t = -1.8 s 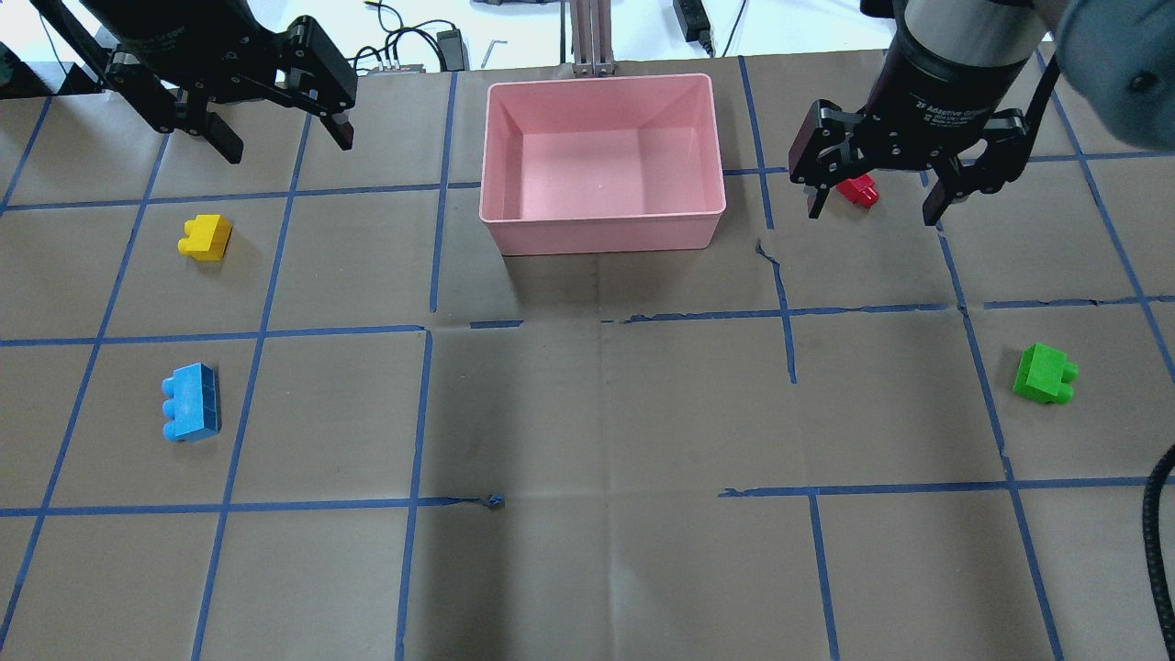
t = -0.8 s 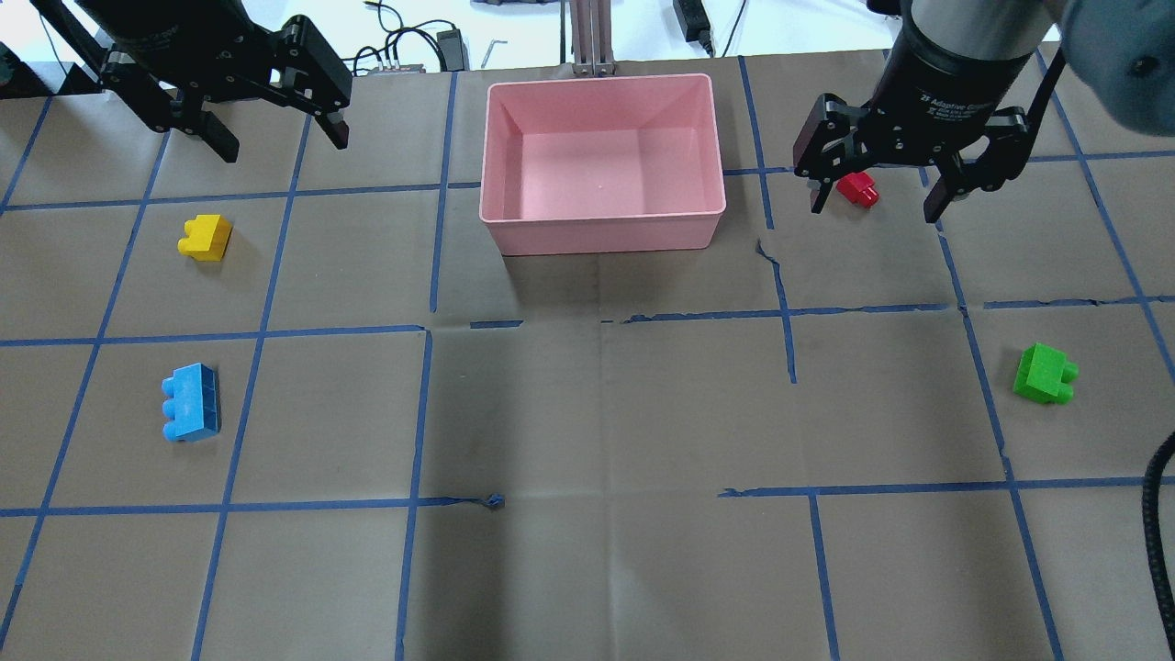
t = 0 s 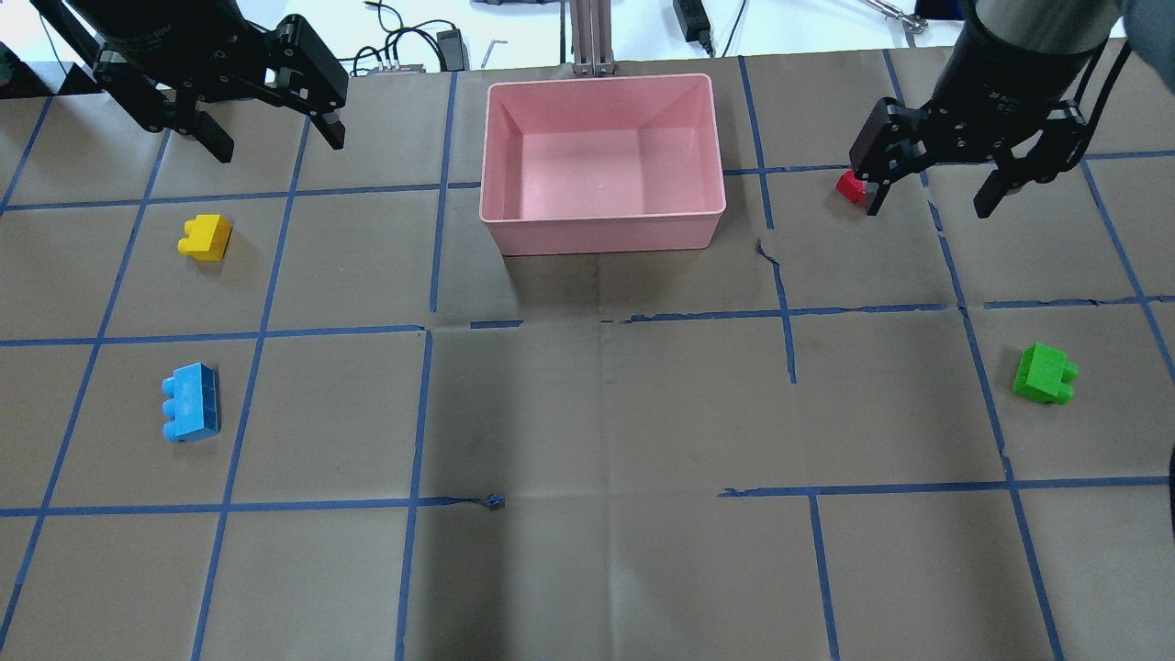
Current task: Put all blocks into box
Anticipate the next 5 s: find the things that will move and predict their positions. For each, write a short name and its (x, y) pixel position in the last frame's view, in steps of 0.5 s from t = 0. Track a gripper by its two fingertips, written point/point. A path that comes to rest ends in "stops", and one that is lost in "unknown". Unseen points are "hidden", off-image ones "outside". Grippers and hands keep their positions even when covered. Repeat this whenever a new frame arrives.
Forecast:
blue block: (191, 402) (191, 402) (191, 402) (191, 402) (191, 402) (191, 402) (191, 402) (191, 402) (191, 402) (192, 397) (200, 379)
robot's left gripper: (237, 154)/(338, 141) (205, 151)/(306, 134) (89, 174)/(188, 144) (53, 240)/(140, 215) (102, 306)/(177, 279) (142, 371)/(207, 344) (150, 395)/(211, 377) (159, 400)/(217, 387) (169, 406)/(217, 396) (191, 402)/(201, 401) (196, 394)/(206, 393)
robot's right gripper: (872, 210)/(973, 213) (977, 216)/(1062, 196) (1113, 268)/(1156, 218) (1138, 306)/(1173, 251) (1098, 332)/(1128, 281) (1060, 369)/(1082, 319) (1040, 393)/(1056, 338) (1041, 397)/(1055, 343) (1040, 401)/(1054, 347) (1041, 405)/(1053, 351) (1045, 394)/(1055, 355)

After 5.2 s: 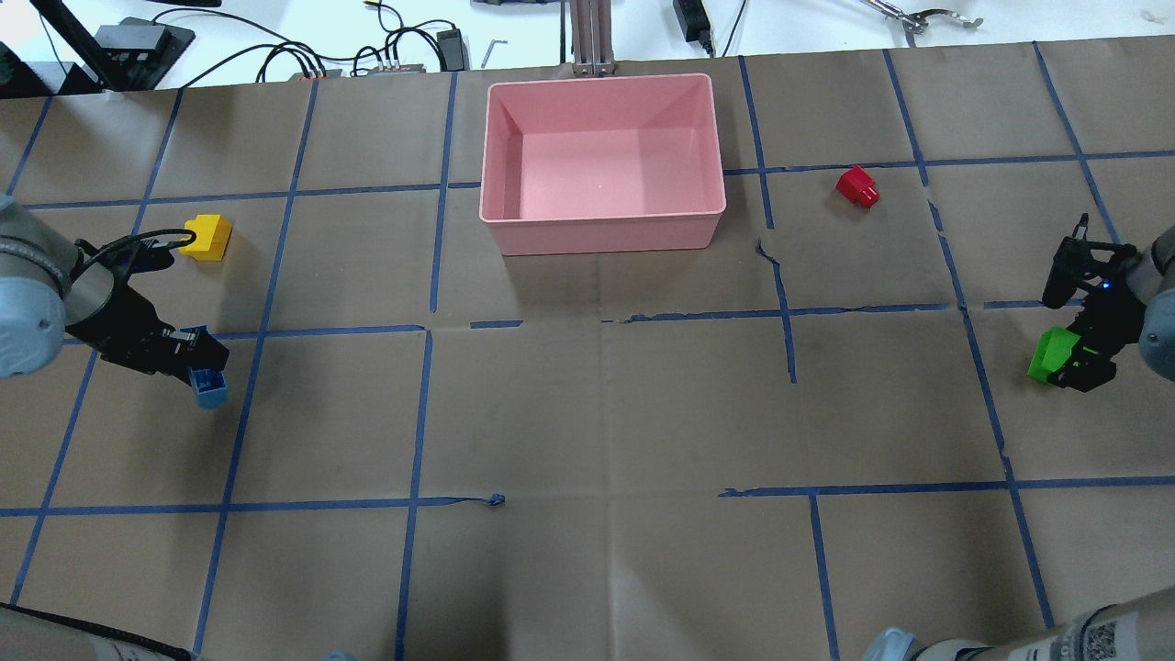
blue block: (204, 371) (266, 294) (412, 199) (518, 140) (575, 149) (621, 189) stops
green block: (1059, 358) (1081, 303) (1010, 242) (958, 201) (928, 171) (890, 133) (794, 127) (650, 155) (612, 202) stops
robot's left gripper: (203, 380)/(214, 379) (272, 296)/(283, 298) (396, 199)/(407, 200) (515, 136)/(526, 136) (542, 134)/(574, 131) (496, 122)/(559, 115) (360, 118)/(427, 101) (226, 179)/(293, 153) (157, 236)/(229, 215) (168, 239)/(235, 229) (178, 252)/(244, 245)
robot's right gripper: (1053, 383)/(1065, 344) (1065, 318)/(1094, 286) (986, 250)/(1030, 231) (916, 207)/(969, 198) (891, 169)/(946, 166) (850, 139)/(906, 137) (726, 125)/(780, 128) (621, 150)/(670, 154) (594, 154)/(659, 160) (630, 130)/(703, 136) (753, 103)/(828, 105)

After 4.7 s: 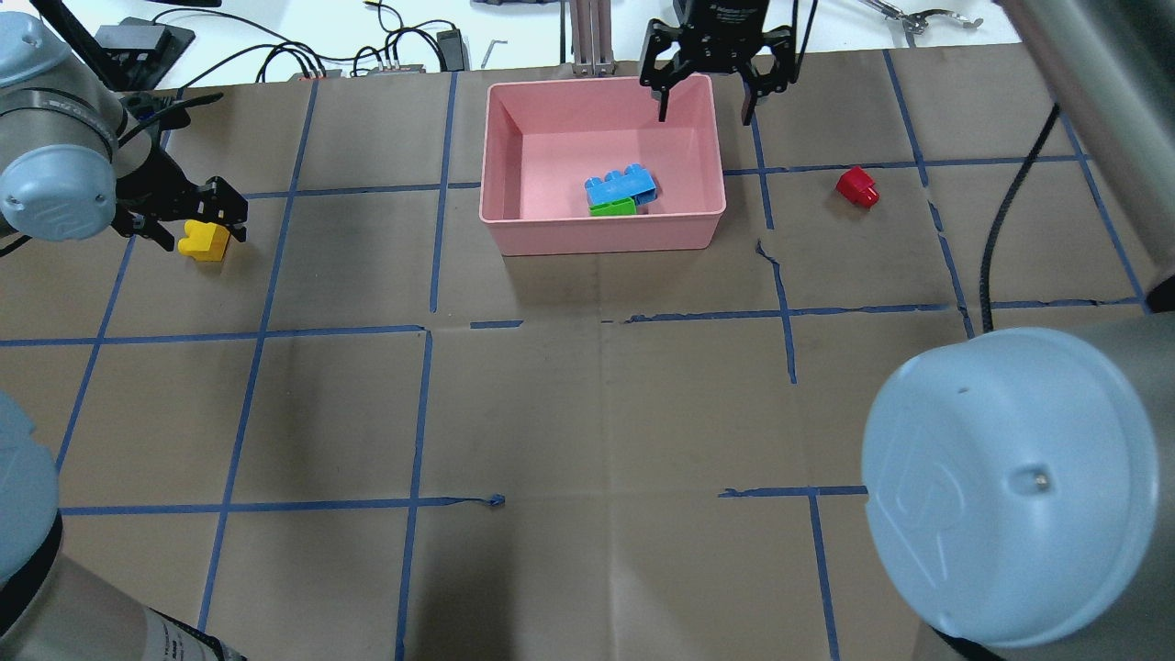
yellow block: (206, 237) (206, 237) (206, 237) (206, 237) (206, 237) (206, 237) (205, 235) (215, 225) (293, 185) (408, 144) (519, 137)
red block: (857, 185) (857, 185) (857, 185) (857, 185) (857, 185) (857, 185) (860, 183) (867, 166) (893, 140) (918, 129) (925, 135)
robot's left gripper: (176, 244)/(242, 236) (173, 246)/(239, 241) (178, 220)/(239, 219) (172, 230)/(231, 231) (178, 238)/(233, 238) (185, 241)/(234, 241) (193, 243)/(228, 244) (195, 234)/(231, 236) (268, 197)/(308, 197) (389, 148)/(430, 137) (512, 150)/(550, 132)
robot's right gripper: (666, 119)/(743, 123) (782, 104)/(855, 104) (831, 124)/(892, 113) (844, 146)/(895, 130) (841, 181)/(889, 165) (841, 204)/(885, 188) (852, 199)/(872, 192) (858, 183)/(877, 176) (883, 151)/(906, 145) (906, 142)/(934, 139) (909, 148)/(938, 145)

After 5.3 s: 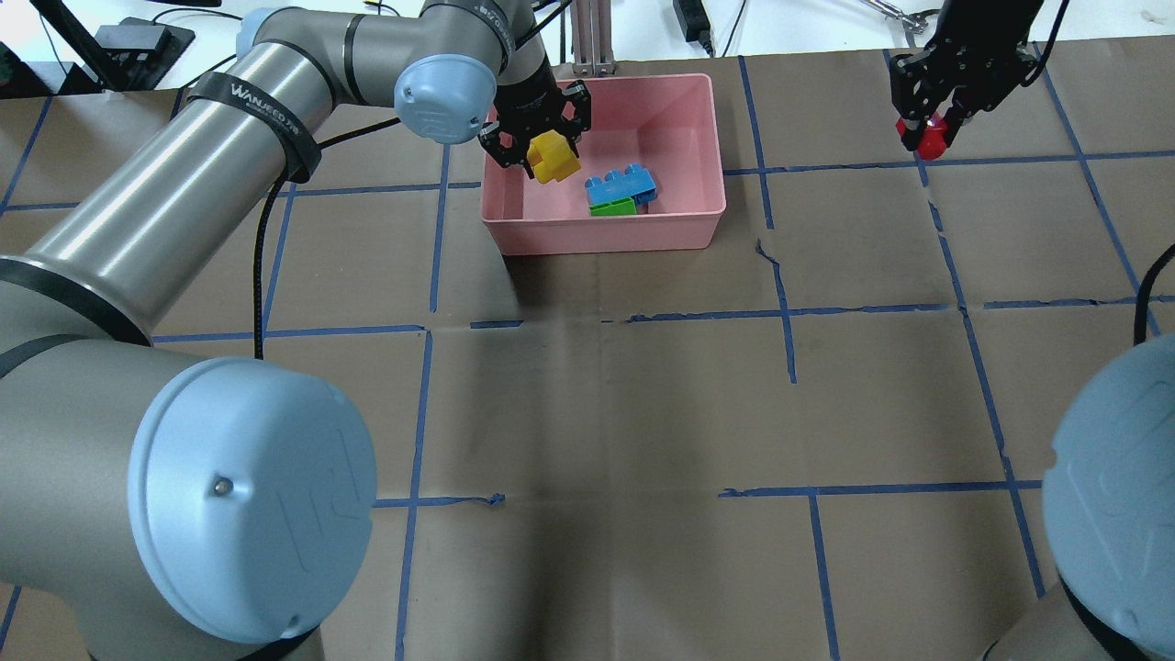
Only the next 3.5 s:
yellow block: (551, 156) (532, 209) stops
red block: (925, 136) (925, 134) (789, 117) (676, 129) (625, 157) (609, 176) stops
robot's left gripper: (531, 173)/(572, 155) (499, 175)/(564, 153) (399, 195)/(474, 176) (351, 190)/(438, 168) (325, 182)/(421, 161) (260, 190)/(367, 175) (250, 180)/(358, 171) (253, 174)/(359, 171)
robot's right gripper: (908, 149)/(938, 146) (902, 143)/(931, 141) (781, 128)/(810, 126) (652, 144)/(679, 145) (610, 163)/(654, 165) (614, 142)/(682, 144) (714, 125)/(792, 123) (789, 177)/(877, 173)

